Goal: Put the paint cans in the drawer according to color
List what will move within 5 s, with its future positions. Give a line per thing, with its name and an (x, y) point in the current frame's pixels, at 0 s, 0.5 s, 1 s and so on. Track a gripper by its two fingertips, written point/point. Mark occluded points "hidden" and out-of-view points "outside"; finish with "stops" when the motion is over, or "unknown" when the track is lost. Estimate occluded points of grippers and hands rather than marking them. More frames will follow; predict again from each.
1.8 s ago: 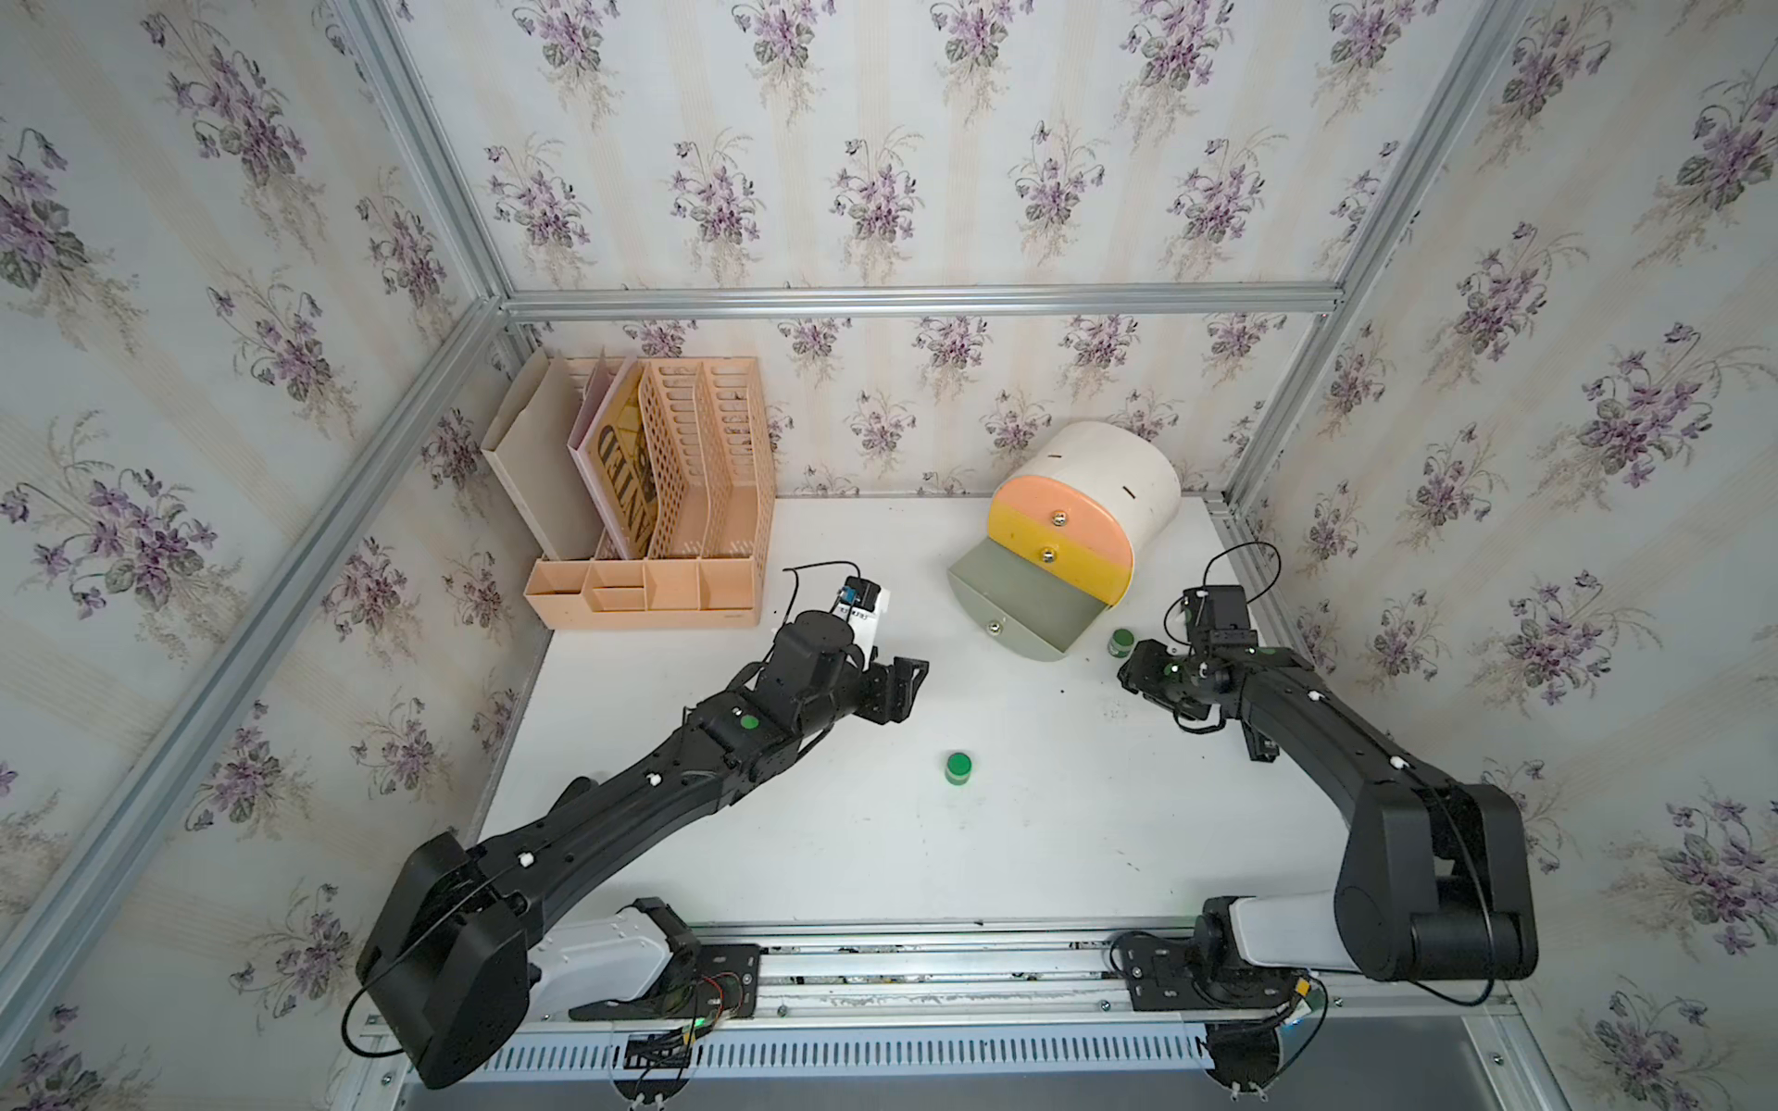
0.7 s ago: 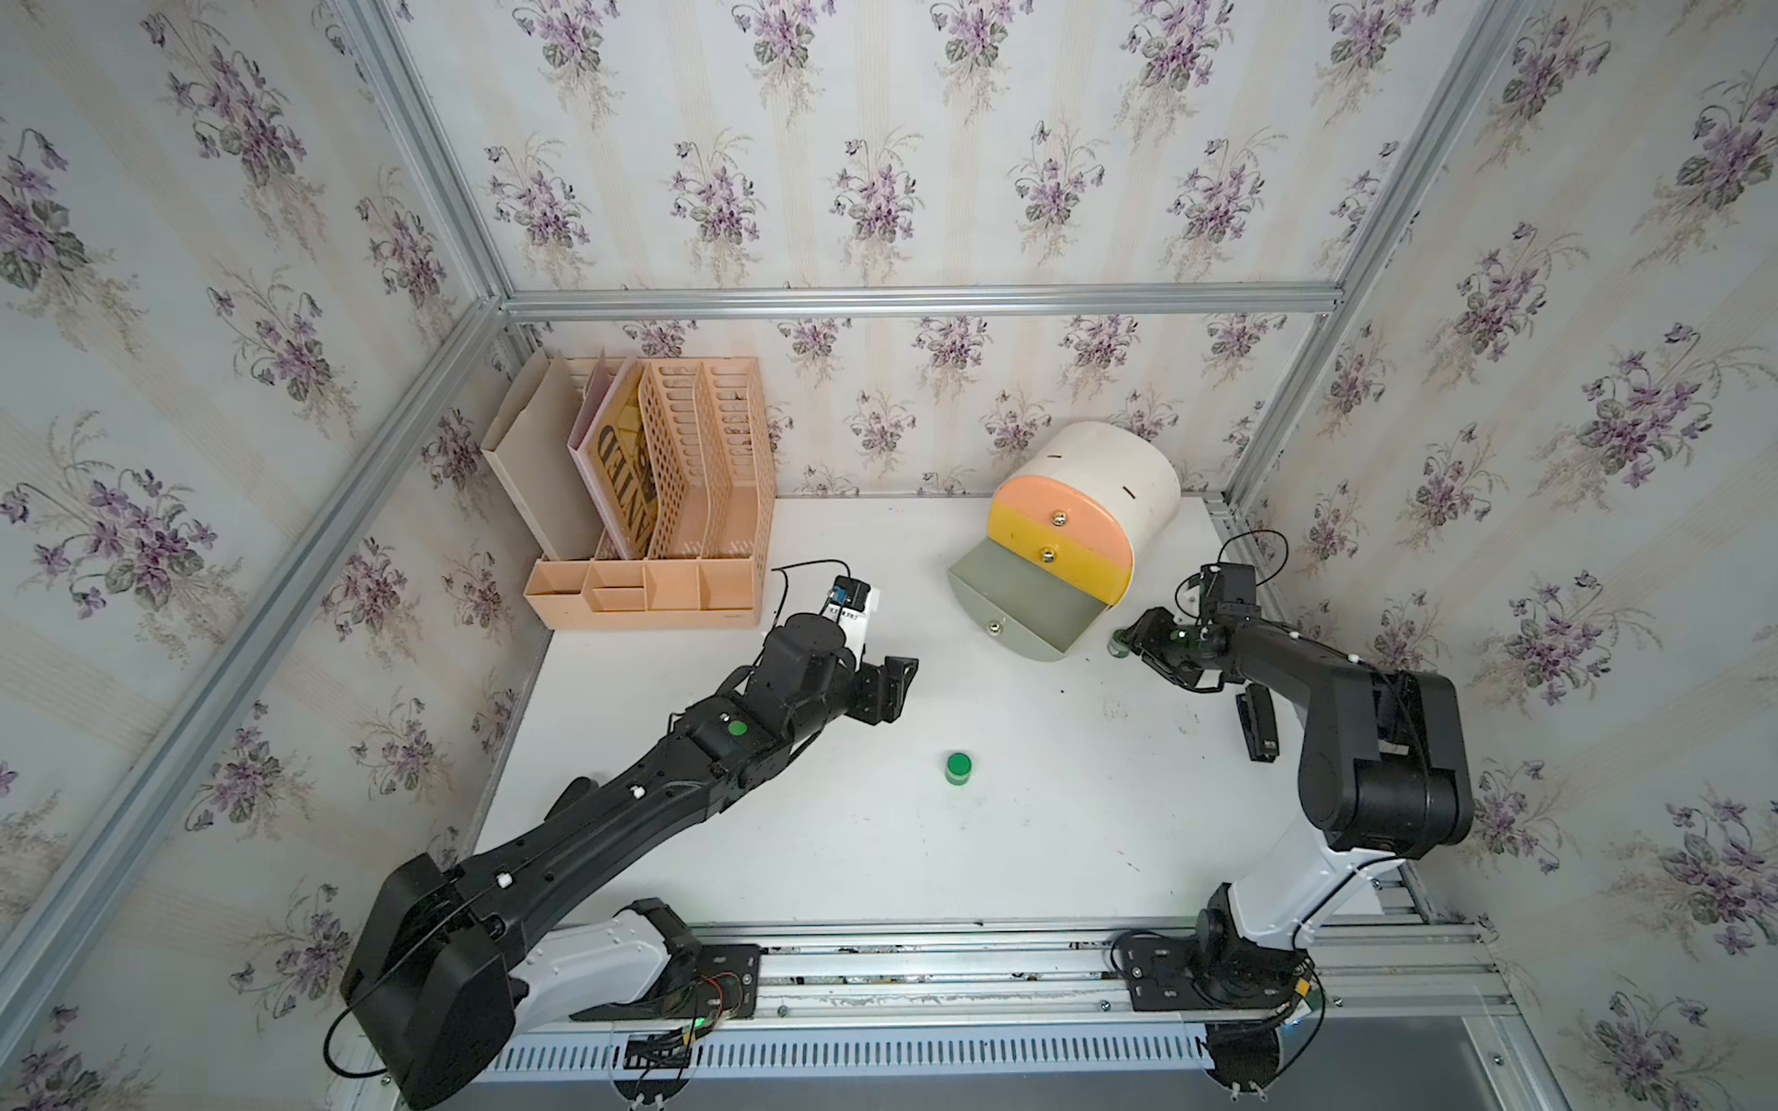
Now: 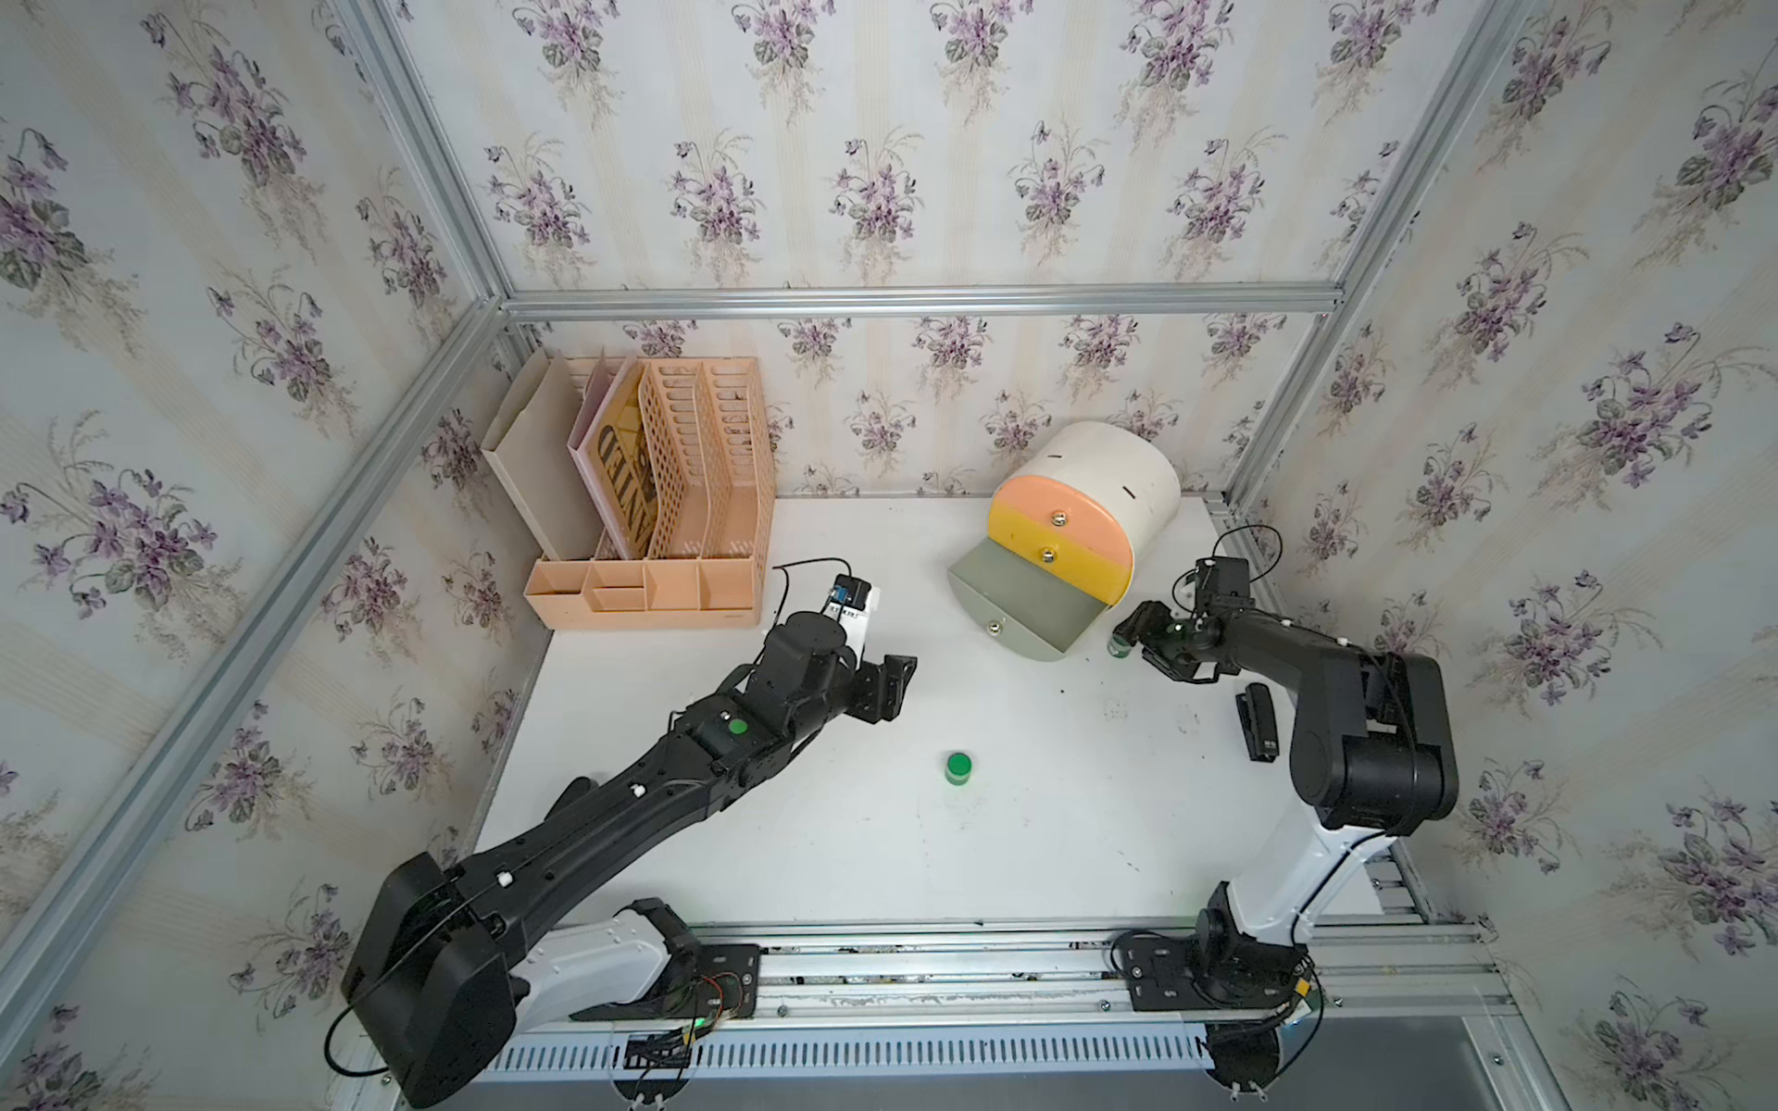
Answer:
green paint can: (1120, 644) (1120, 644) (1131, 650) (1132, 650) (1134, 650) (1141, 651) (1166, 640) (1138, 615) (1067, 611) hidden hidden
robot's right gripper: (1117, 630)/(1144, 653) (1114, 632)/(1140, 652) (1128, 640)/(1155, 658) (1119, 634)/(1148, 653) (1129, 637)/(1152, 651) (1133, 639)/(1149, 648) (1169, 635)/(1189, 644) (1143, 594)/(1163, 601) (1054, 592)/(1073, 597) (1047, 594)/(1066, 601) (1038, 604)/(1057, 611)

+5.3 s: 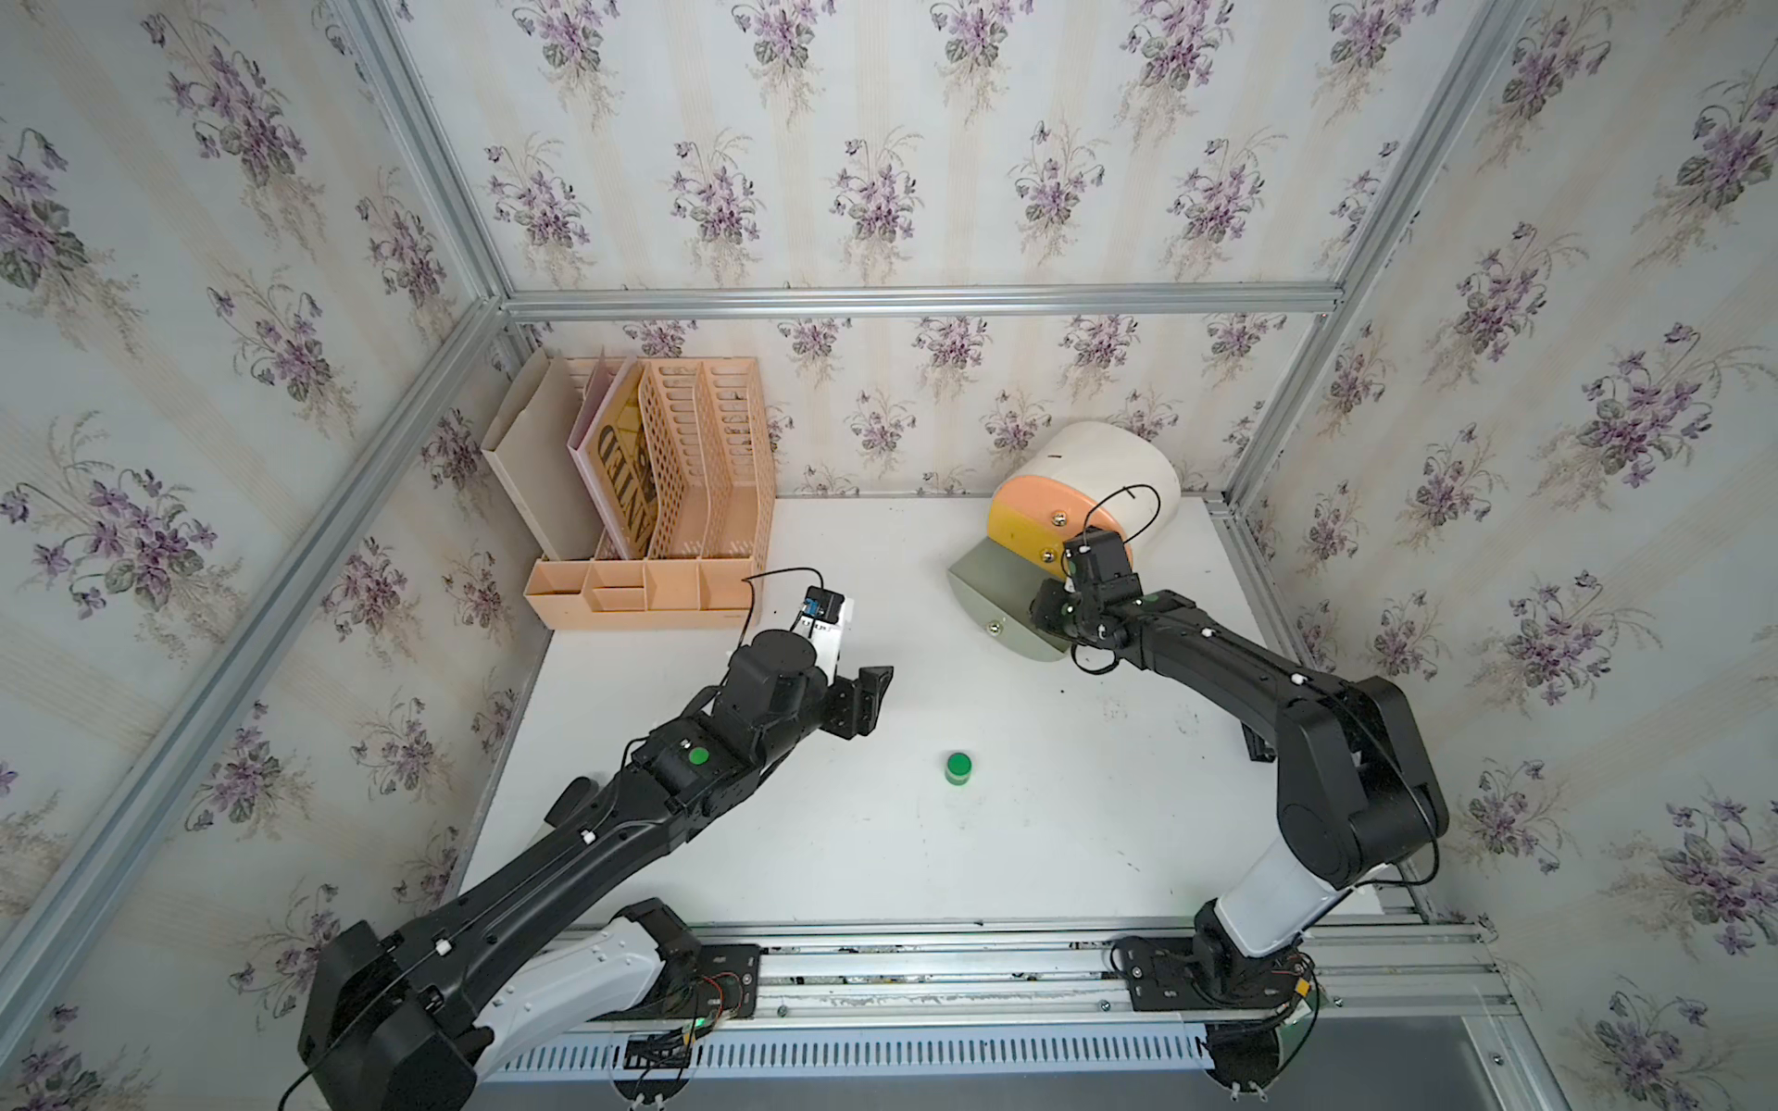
robot's left gripper: (840, 657)/(890, 673) (842, 662)/(892, 678) (878, 715)/(922, 737) (920, 759)/(965, 787) (940, 763)/(974, 787) (951, 765)/(967, 777) (970, 689)/(988, 700) (1000, 605)/(1018, 615) (1008, 590)/(1025, 598) (1009, 579)/(1031, 589) (1007, 563)/(1036, 578)
robot's right gripper: (1034, 605)/(1053, 612) (1029, 594)/(1059, 605) (1048, 562)/(1080, 573) (1068, 583)/(1101, 594) (1108, 586)/(1140, 600) stops

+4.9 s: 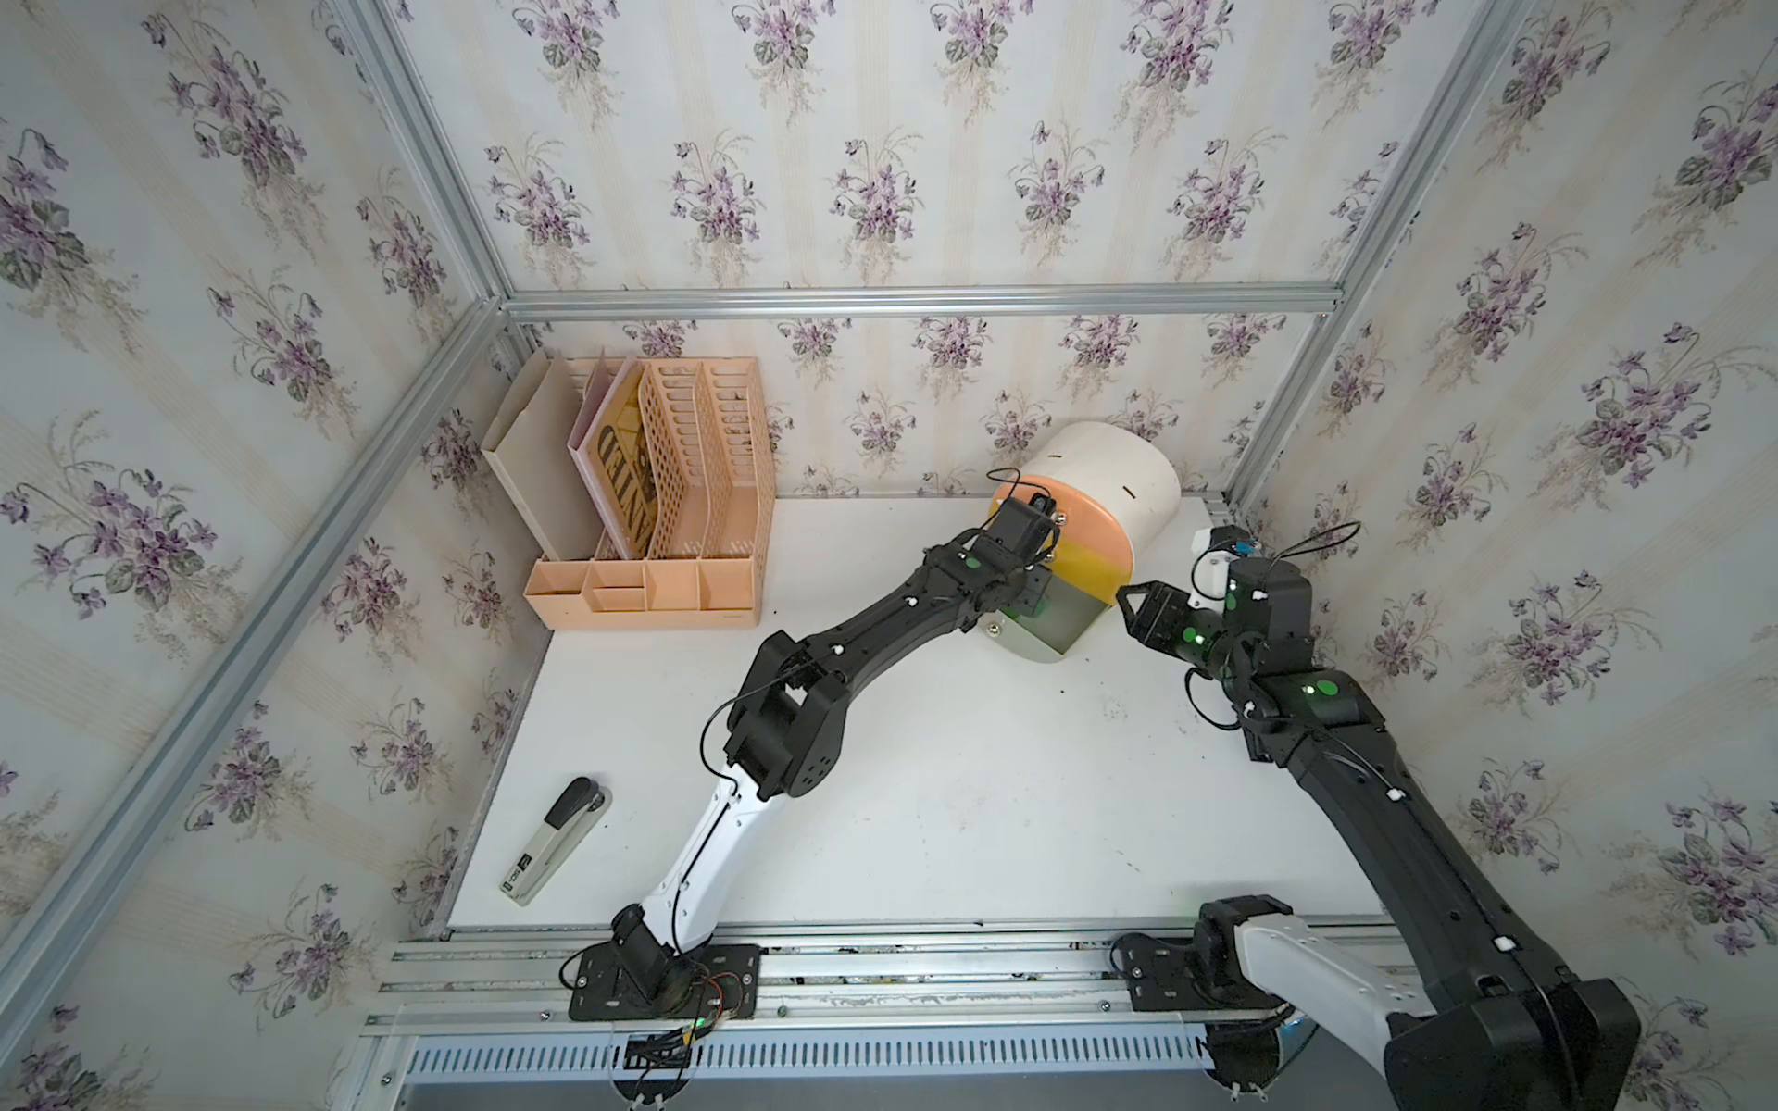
grey-green drawer: (1022, 603) (1022, 603) (1022, 603) (1022, 603) (1022, 603) (1029, 599) (1041, 590) (1050, 580) stops
robot's left gripper: (1009, 567)/(1037, 581) (988, 579)/(1018, 593) (964, 623)/(995, 637) (954, 632)/(983, 643) (975, 637)/(998, 646) (992, 632)/(1004, 637) (1005, 619)/(1013, 622) (1023, 606)/(1032, 609) (1032, 601)/(1043, 603) (1037, 594)/(1049, 596) (1017, 588)/(1046, 592)
robot's right gripper: (1121, 591)/(1150, 602) (1129, 531)/(1159, 543) (1135, 460)/(1165, 472) (1119, 437)/(1151, 448) (1108, 441)/(1139, 451) (1103, 449)/(1133, 458) (1103, 453)/(1132, 461) (1103, 453)/(1131, 461) (1102, 456)/(1131, 462) (1102, 459)/(1131, 464) (1107, 469)/(1140, 476)

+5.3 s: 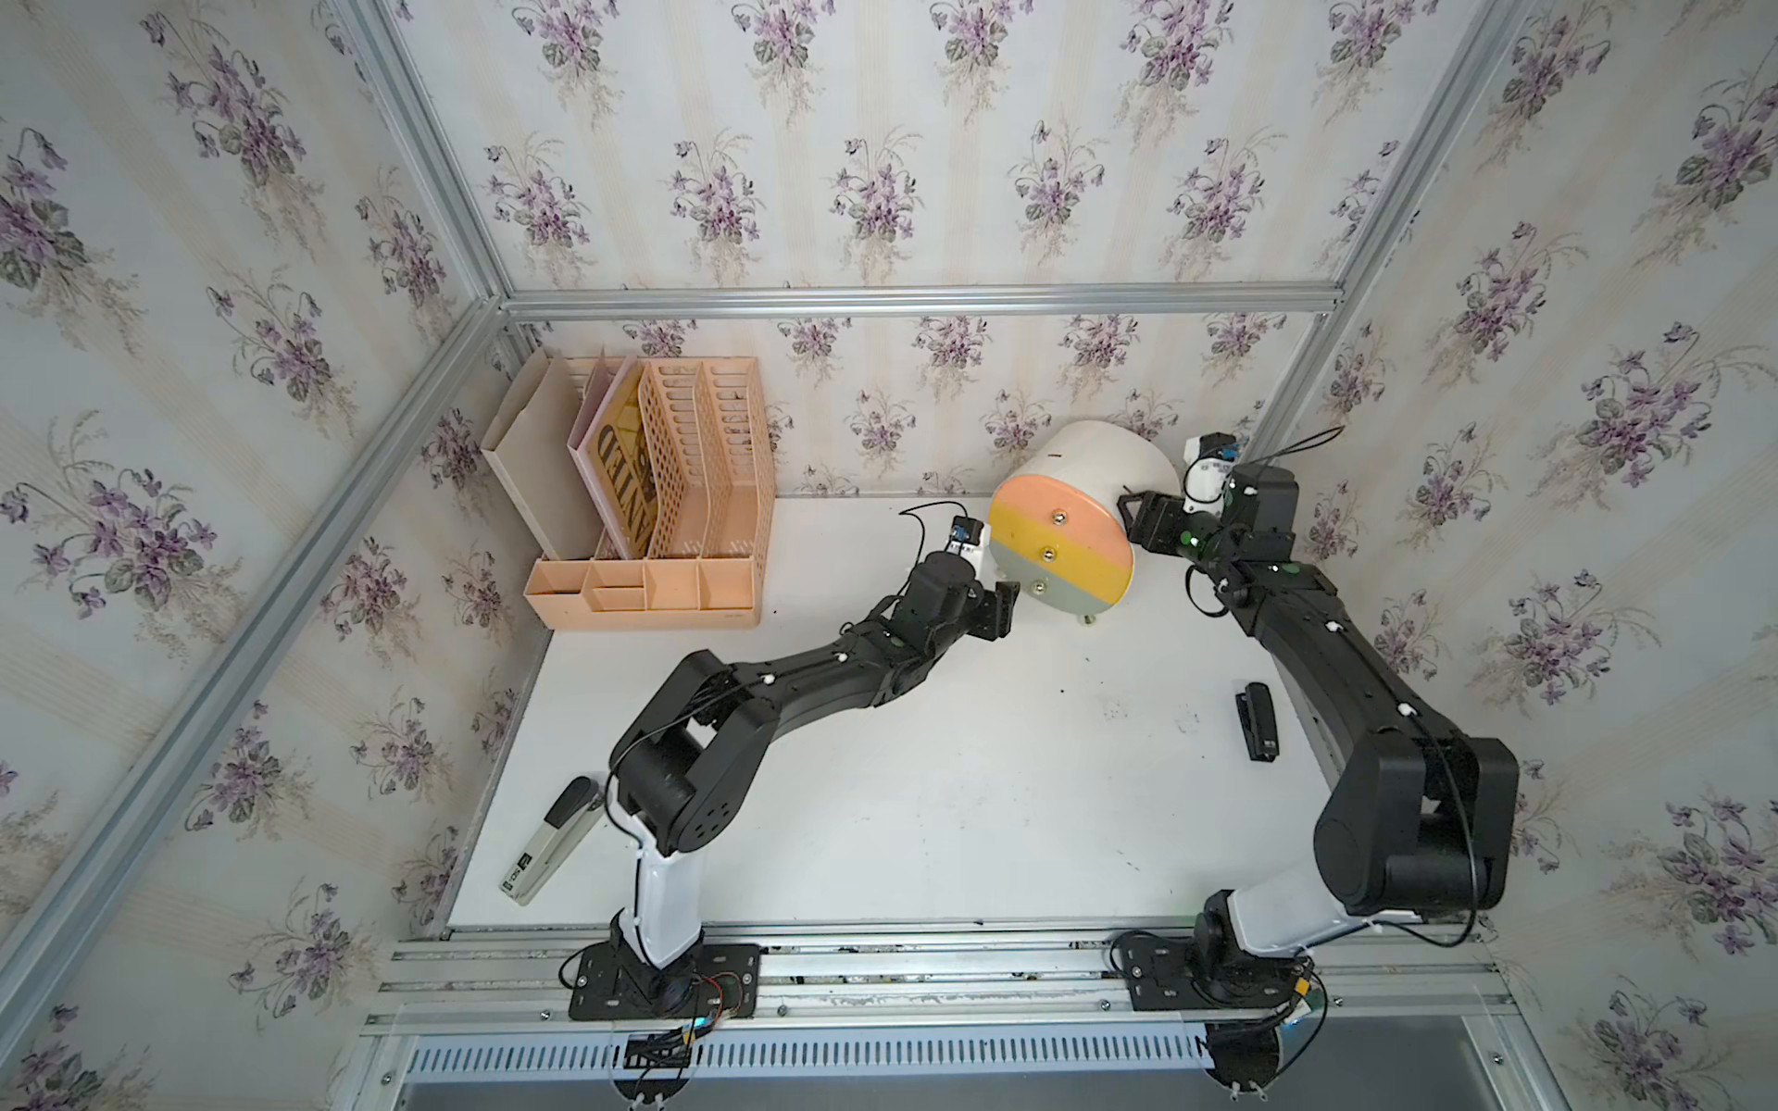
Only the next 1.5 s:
robot's left gripper: (975, 577)/(1018, 588) (782, 597)/(852, 607) (646, 663)/(716, 657) (663, 659)/(730, 657)
robot's right gripper: (1121, 500)/(1160, 507) (1132, 593)/(1190, 605) (1134, 651)/(1199, 661) (1129, 635)/(1195, 639)

